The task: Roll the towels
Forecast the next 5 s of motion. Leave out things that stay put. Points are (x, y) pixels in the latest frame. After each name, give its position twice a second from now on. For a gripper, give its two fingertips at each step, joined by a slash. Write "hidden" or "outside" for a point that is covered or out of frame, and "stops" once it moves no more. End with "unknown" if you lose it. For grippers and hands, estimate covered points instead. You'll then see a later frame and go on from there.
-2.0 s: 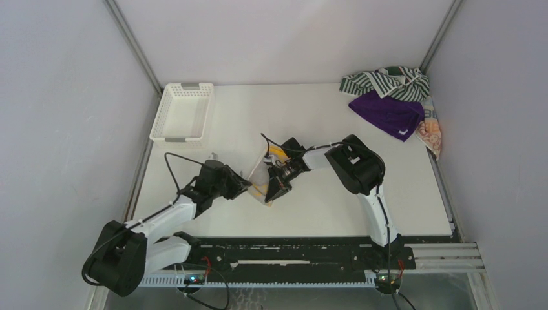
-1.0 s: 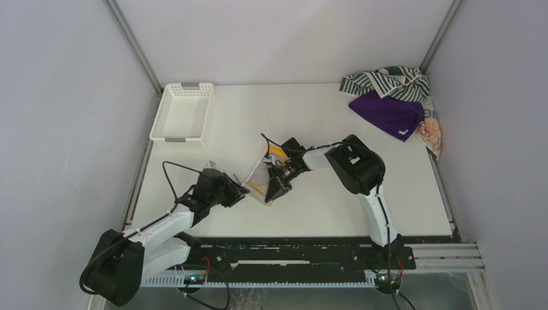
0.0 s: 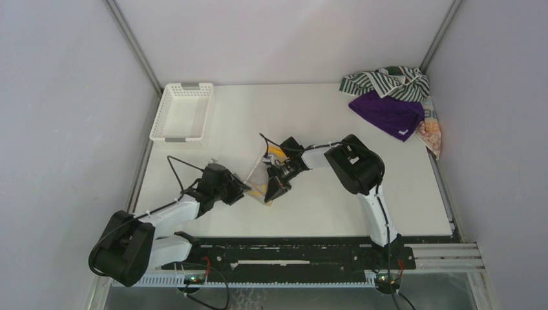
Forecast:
robot's right gripper: (265, 202)/(266, 202) (266, 200)/(267, 199) (259, 194)/(265, 187) (258, 202)/(262, 191) (262, 204)/(265, 194) (263, 195)/(264, 191) (263, 194)/(263, 194) stops

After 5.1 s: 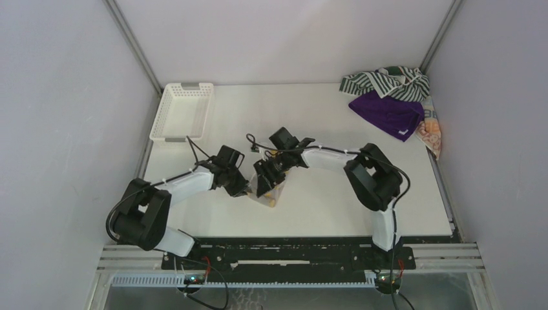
robot's left gripper: (248, 192)/(249, 191) (245, 195)/(246, 195) (245, 195)/(246, 195) (245, 195)/(246, 194) (236, 185)/(244, 179) (239, 187)/(251, 178) (245, 198)/(257, 190) (255, 193)/(255, 193) (252, 193)/(252, 193) (248, 195)/(248, 195) (248, 195)/(248, 195)
robot's right gripper: (257, 196)/(263, 192) (260, 212)/(264, 201) (258, 212)/(260, 202) (260, 203)/(260, 203) (264, 200)/(265, 199) (267, 199)/(267, 199) (266, 197)/(266, 197) (265, 199)/(266, 200) (258, 200)/(265, 193) (263, 208)/(269, 197) (260, 212)/(265, 199)

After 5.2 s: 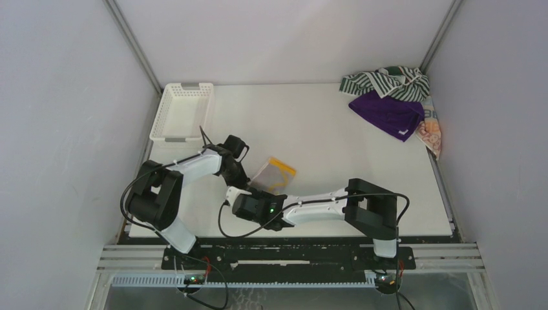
robot's left gripper: (248, 195)/(248, 195) (248, 195)/(248, 195) (248, 195)/(248, 195) (236, 186)/(244, 181) (239, 181)/(253, 172) (246, 196)/(258, 187) (253, 195)/(257, 192) (256, 193)/(258, 192) (256, 193)/(258, 191) (255, 193)/(258, 191) (244, 185)/(253, 178)
robot's right gripper: (258, 210)/(264, 196) (257, 213)/(260, 202) (261, 206)/(262, 204) (265, 200)/(266, 199) (268, 201)/(268, 201) (269, 199)/(269, 200) (268, 199)/(268, 199) (266, 196)/(272, 193) (265, 208)/(271, 197) (270, 203)/(273, 198) (273, 196)/(273, 195)

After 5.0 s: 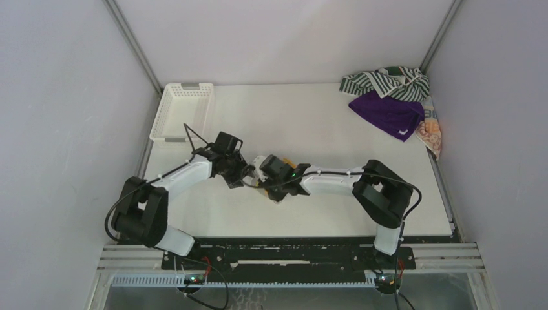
robot's left gripper: (243, 184)/(253, 176) (249, 178)/(260, 170) (259, 184)/(269, 176) (259, 191)/(268, 185) (264, 188)/(267, 186) (264, 189)/(267, 187) stops
robot's right gripper: (273, 195)/(274, 194) (278, 194)/(279, 194) (277, 197)/(278, 197) (277, 198)/(278, 198) (276, 194)/(279, 194) (283, 189)/(287, 188) (277, 179)/(282, 178) (273, 185)/(281, 177) (271, 206)/(277, 194) (270, 204)/(276, 193) (275, 199)/(276, 196)

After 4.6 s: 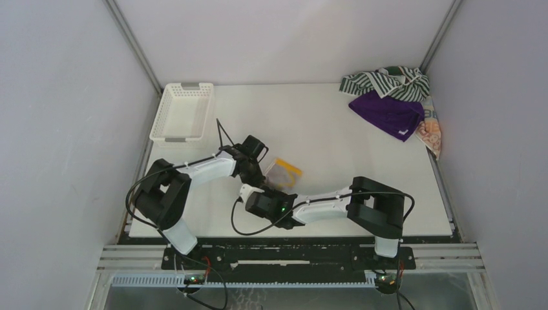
robot's left gripper: (260, 189)/(263, 188) (259, 188)/(263, 187) (246, 174)/(257, 166) (257, 179)/(269, 171) (253, 191)/(265, 183) (257, 194)/(268, 187) (261, 192)/(270, 186) (262, 191)/(272, 185) (264, 190)/(274, 184) (259, 187)/(271, 180) (241, 168)/(252, 159)
robot's right gripper: (271, 205)/(276, 194) (276, 198)/(277, 197) (278, 191)/(279, 190) (280, 197)/(280, 197) (281, 198)/(281, 198) (280, 198)/(281, 198) (275, 197)/(281, 196) (275, 205)/(283, 194) (281, 203)/(287, 192) (284, 194)/(285, 192) (278, 188)/(279, 187)

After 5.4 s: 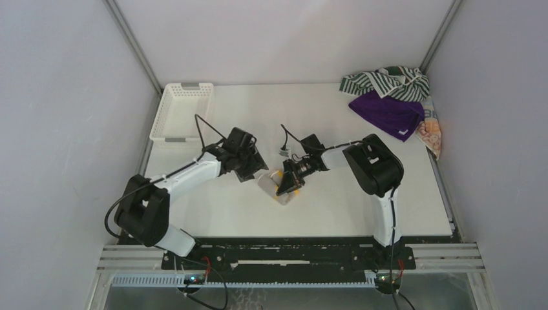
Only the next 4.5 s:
robot's left gripper: (254, 176)/(267, 168) (256, 191)/(268, 183) (263, 190)/(273, 185) (264, 189)/(273, 184) (264, 189)/(273, 185) (264, 188)/(272, 184) (264, 188)/(273, 184) (265, 188)/(275, 184) (266, 189)/(276, 184) (253, 175)/(267, 163)
robot's right gripper: (277, 195)/(278, 195) (278, 195)/(278, 196) (277, 194)/(279, 195) (279, 183)/(283, 183) (279, 186)/(282, 187) (282, 180)/(287, 179) (282, 197)/(292, 187) (273, 202)/(282, 189) (283, 198)/(286, 195) (290, 187)/(291, 186)

